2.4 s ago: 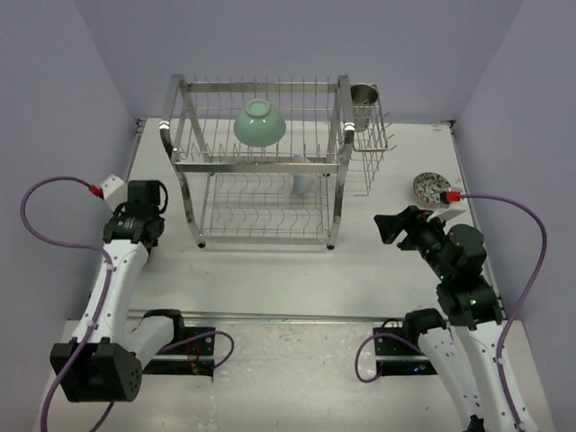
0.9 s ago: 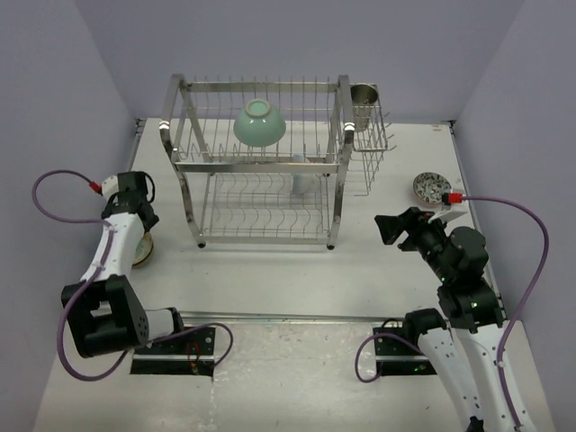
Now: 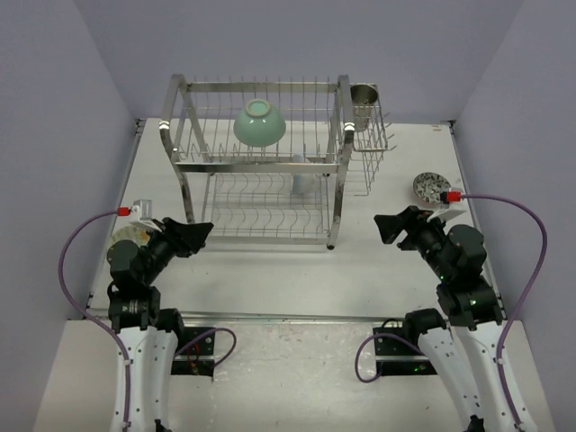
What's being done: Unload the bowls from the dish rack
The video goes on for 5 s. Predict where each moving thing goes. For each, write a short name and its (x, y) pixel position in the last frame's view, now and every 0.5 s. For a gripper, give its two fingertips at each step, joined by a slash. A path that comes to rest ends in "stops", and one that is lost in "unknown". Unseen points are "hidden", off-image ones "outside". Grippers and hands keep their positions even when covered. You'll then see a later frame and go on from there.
robot's left gripper: (202, 224)/(211, 223) (265, 245)/(270, 249) (313, 233)/(316, 237) (319, 212)/(319, 212) (310, 193)/(310, 190) (294, 167)/(294, 164) (292, 169)/(292, 167) (291, 166)/(291, 164) (291, 167)/(293, 165) (309, 170)/(310, 169) (306, 168)/(307, 168)

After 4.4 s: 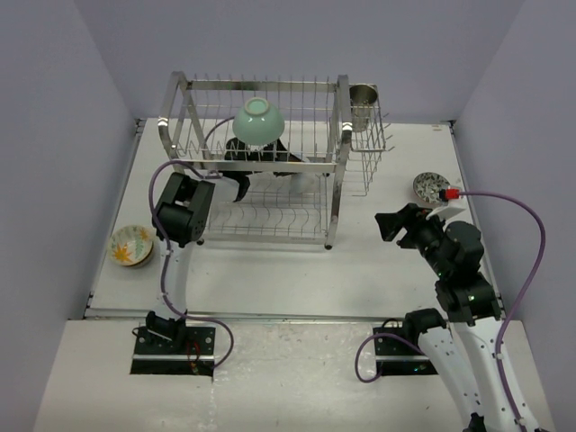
white bowl: (302, 175) (302, 173) (301, 174) (299, 176) (298, 181) (301, 204) (310, 228) (311, 255) (300, 262) (265, 271) (227, 265)
robot's left gripper: (307, 168)/(309, 167) (307, 169)/(307, 169) (302, 163)/(302, 162) (300, 161)/(300, 160) (301, 172)/(301, 171) (303, 191)/(303, 190) (316, 219)/(316, 218) (316, 255)/(316, 254) (306, 268)/(306, 268) (277, 275)/(278, 276) (245, 266)/(246, 266)

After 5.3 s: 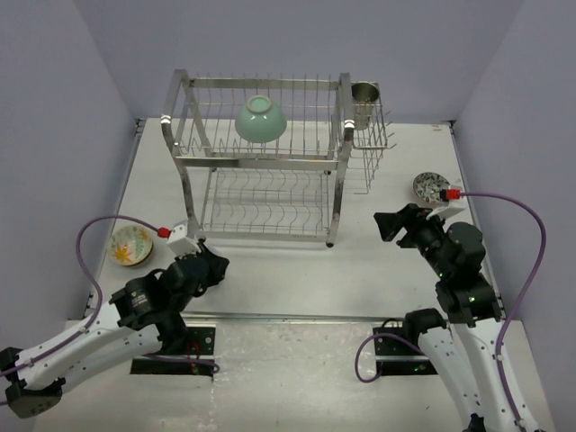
white bowl: (206, 263) hidden hidden hidden (134, 245) stops
robot's left gripper: (225, 259)/(226, 259) (192, 241)/(194, 240) (169, 222)/(170, 221) (151, 224)/(153, 224) (144, 236)/(145, 235) (143, 234)/(145, 233) (136, 234)/(148, 227) (115, 201)/(129, 187) (138, 126)/(149, 121) (204, 55)/(212, 53) (233, 84)/(242, 81)
robot's right gripper: (376, 213)/(398, 215) (376, 213)/(398, 214) (375, 214)/(397, 214) (375, 214)/(396, 214) (375, 214)/(396, 215) (376, 214)/(397, 214) (376, 214)/(397, 214) (374, 213)/(395, 213) (390, 146)/(409, 144) (326, 97)/(339, 104) (294, 117)/(308, 118)

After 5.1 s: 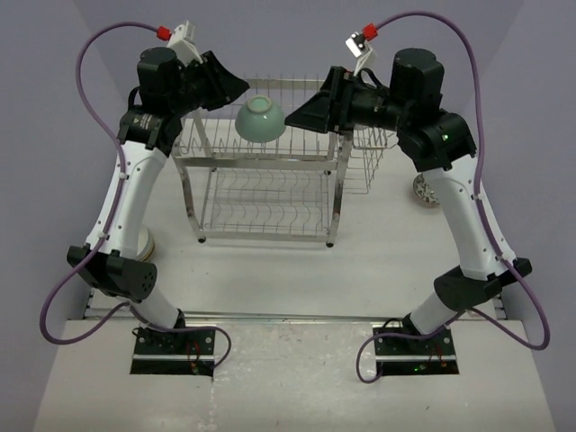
robot's left gripper: (239, 87)/(247, 84) (237, 91)/(248, 89) (227, 100)/(257, 94) (229, 104)/(259, 99) (231, 103)/(257, 99) (234, 112)/(258, 108) (240, 108)/(246, 107) (244, 106)/(244, 106) (230, 111)/(245, 108) (226, 113)/(249, 108) (236, 118)/(257, 109)
robot's right gripper: (288, 119)/(302, 120) (282, 126)/(298, 128) (281, 130)/(297, 132) (282, 129)/(298, 131) (282, 129)/(298, 131) (284, 130)/(302, 132) (282, 125)/(301, 129) stops

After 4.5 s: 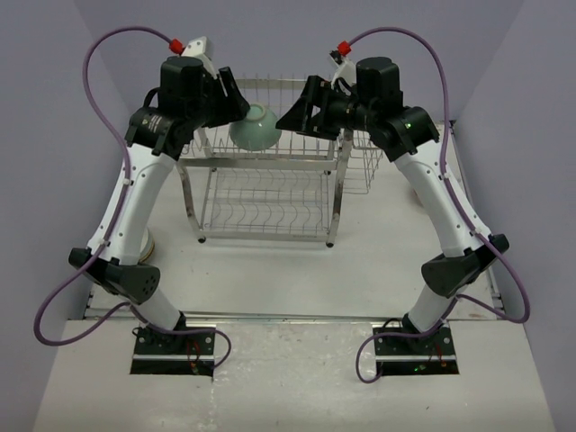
green bowl: (255, 128) (257, 127) (258, 124) (257, 118) (255, 122) (255, 122) (255, 122) (255, 122) (255, 122) (256, 122) (258, 115)
robot's left gripper: (226, 113)/(247, 108) (236, 117)/(258, 108) (236, 114)/(255, 106) (223, 111)/(246, 101) (217, 109)/(245, 102) (231, 89)/(256, 87) (255, 103)/(280, 105) (246, 98)/(272, 100) (239, 98)/(267, 100) (237, 106)/(267, 109) (243, 107)/(259, 108)
robot's right gripper: (278, 125)/(297, 130) (280, 125)/(299, 130) (282, 125)/(301, 129) (282, 125)/(301, 129) (278, 123)/(300, 127) (278, 122)/(300, 127) (287, 119)/(308, 125) (293, 117)/(315, 123) stops

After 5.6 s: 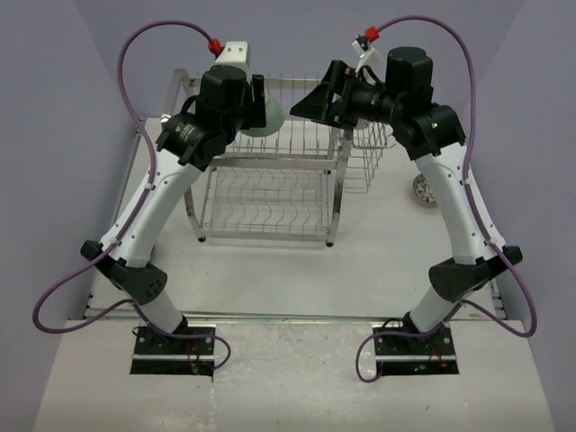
green bowl: (259, 114) (259, 114) (259, 114) (257, 118) (256, 120) (254, 124) (250, 126) (245, 127) (242, 126) (239, 124) (236, 121)
robot's left gripper: (233, 106)/(260, 107) (238, 103)/(270, 105) (242, 97)/(268, 97) (240, 100)/(261, 99) (239, 101)/(260, 100) (235, 105)/(256, 104) (228, 108)/(250, 106) (224, 109)/(245, 106) (221, 108)/(242, 105) (219, 104)/(234, 101) (220, 101)/(233, 99)
robot's right gripper: (293, 110)/(313, 117) (289, 108)/(308, 116) (289, 108)/(308, 116) (289, 108)/(308, 116) (275, 110)/(294, 119) (268, 114)/(287, 124) (263, 118)/(282, 129) (255, 120)/(272, 133) (254, 121)/(265, 130) (252, 118)/(258, 125) (249, 114)/(253, 120)

